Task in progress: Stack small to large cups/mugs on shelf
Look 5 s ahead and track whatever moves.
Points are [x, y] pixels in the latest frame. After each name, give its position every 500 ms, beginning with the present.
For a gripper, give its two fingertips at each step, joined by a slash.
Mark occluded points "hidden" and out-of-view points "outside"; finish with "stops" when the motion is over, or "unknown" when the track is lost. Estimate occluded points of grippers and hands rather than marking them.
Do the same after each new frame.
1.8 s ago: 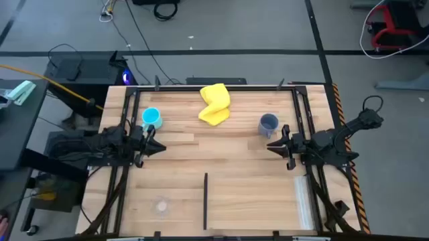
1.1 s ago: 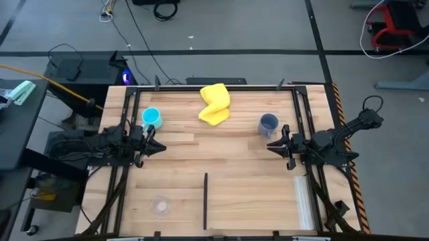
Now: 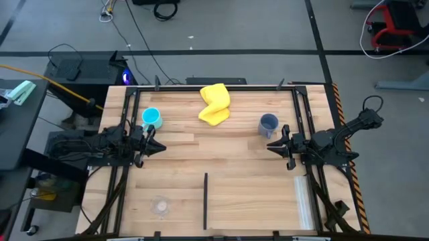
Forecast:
robot's left gripper: [166, 148]/[166, 150] [166, 149]/[166, 150] [165, 148]/[165, 149] [152, 137]/[152, 139] [130, 129]/[129, 131] [130, 121]/[130, 122] [131, 119]/[130, 120] [140, 117]/[139, 119] [145, 116]/[143, 118] [148, 117]/[146, 119] [151, 120]/[149, 122]
robot's right gripper: [267, 148]/[267, 145] [267, 148]/[267, 145] [267, 148]/[267, 145] [270, 144]/[269, 141] [296, 121]/[294, 119] [304, 110]/[302, 109] [292, 101]/[292, 100] [299, 93]/[300, 92] [297, 102]/[301, 100] [279, 112]/[283, 110] [251, 108]/[253, 105]

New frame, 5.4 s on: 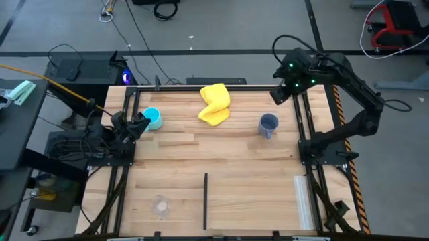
gray-blue mug: [268, 125] [268, 125] [268, 125] [268, 125] [268, 125] [265, 122] [267, 113] [268, 149] [276, 190] [287, 203] [291, 204]
robot's left gripper: [151, 120]/[150, 122] [154, 122]/[153, 124] [156, 123]/[155, 125] [157, 123]/[156, 125] [157, 123]/[156, 125] [157, 123]/[157, 125] stops
robot's right gripper: [273, 98]/[277, 96] [279, 113]/[284, 111] [275, 121]/[280, 119] [272, 120]/[277, 119] [273, 120]/[275, 119] [273, 117]/[273, 117] [277, 108]/[277, 108] [279, 145]/[279, 145] [285, 183]/[286, 183] [303, 202]/[303, 202] [300, 195]/[301, 195]

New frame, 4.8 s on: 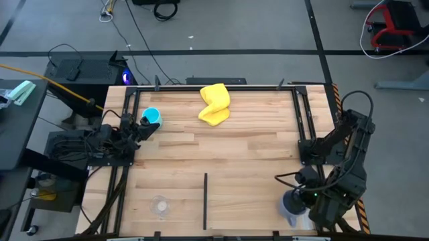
robot's left gripper: [160, 125]/[160, 125] [160, 124]/[160, 125] [160, 124]/[160, 125] [160, 124]/[160, 125] [160, 124]/[160, 125] [160, 124]/[160, 125] [160, 124]/[159, 125] [160, 124]/[159, 125] [159, 122]/[159, 123] [146, 106]/[146, 107] [131, 101]/[132, 101]
robot's right gripper: [303, 198]/[303, 198] [300, 195]/[301, 195] [298, 195]/[301, 194] [298, 195]/[301, 194] [301, 198]/[304, 197] [300, 198]/[303, 196] [302, 200]/[305, 198] [304, 194]/[307, 193] [278, 128]/[280, 127] [271, 99]/[273, 98] [269, 103]/[272, 101]

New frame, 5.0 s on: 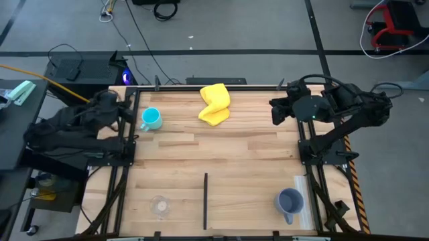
turquoise mug: [151, 119] [151, 119] [151, 119] [151, 119] [151, 119] [151, 119] [152, 119] [161, 116] [182, 109] [205, 113] [220, 124]
robot's left gripper: [131, 101]/[132, 101] [150, 103]/[151, 103] [146, 108]/[149, 109] [147, 106]/[152, 108] [146, 107]/[151, 109] [145, 107]/[150, 109] [145, 111]/[149, 112] [151, 112]/[152, 112] [176, 99]/[176, 99] [200, 103]/[201, 103] [213, 113]/[214, 113]
robot's right gripper: [269, 103]/[272, 101] [269, 112]/[271, 110] [269, 121]/[271, 119] [270, 121]/[272, 119] [270, 121]/[272, 119] [268, 122]/[270, 120] [265, 125]/[267, 122] [265, 124]/[267, 122] [273, 126]/[275, 124] [273, 129]/[275, 128] [279, 134]/[279, 134]

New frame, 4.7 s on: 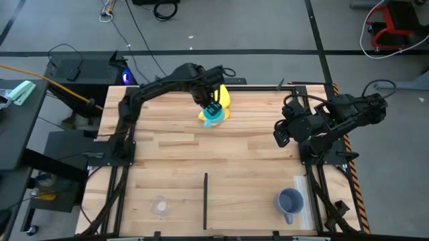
turquoise mug: [214, 115] [224, 130] [231, 145] [232, 153] [235, 153] [240, 153] [242, 152] [244, 150] stops
robot's left gripper: [207, 106]/[207, 106] [218, 120]/[218, 120] [227, 136]/[227, 136] [226, 144]/[227, 144] [229, 142]/[229, 142] [233, 145]/[233, 145] [236, 142]/[237, 143] [239, 142]/[241, 144] [238, 140]/[240, 143] [209, 119]/[210, 122] [178, 114]/[180, 117]
robot's right gripper: [275, 129]/[276, 128] [281, 136]/[281, 135] [281, 135]/[283, 133] [280, 136]/[282, 134] [279, 135]/[281, 133] [278, 135]/[280, 133] [277, 135]/[279, 134] [277, 135]/[279, 133] [276, 135]/[278, 134] [266, 134]/[268, 132] [258, 133]/[261, 130]

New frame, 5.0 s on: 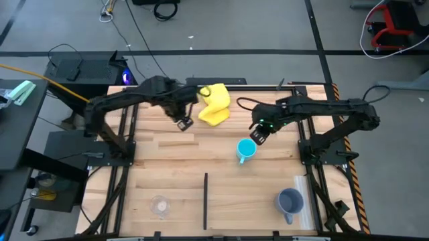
turquoise mug: [246, 150] [246, 150] [246, 150] [246, 150] [246, 149] [245, 144] [250, 154] [260, 188] [257, 193] [255, 199] [254, 202]
robot's left gripper: [178, 114]/[180, 117] [166, 130]/[167, 132] [167, 134]/[169, 136] [169, 133]/[172, 135] [171, 133]/[173, 134] [174, 132]/[175, 133] stops
robot's right gripper: [258, 133]/[261, 130] [253, 138]/[256, 134] [250, 141]/[252, 138] [252, 144]/[254, 140] [250, 142]/[251, 142] [250, 132]/[250, 132] [253, 142]/[253, 142] [261, 176]/[261, 176] [256, 186]/[256, 186] stops

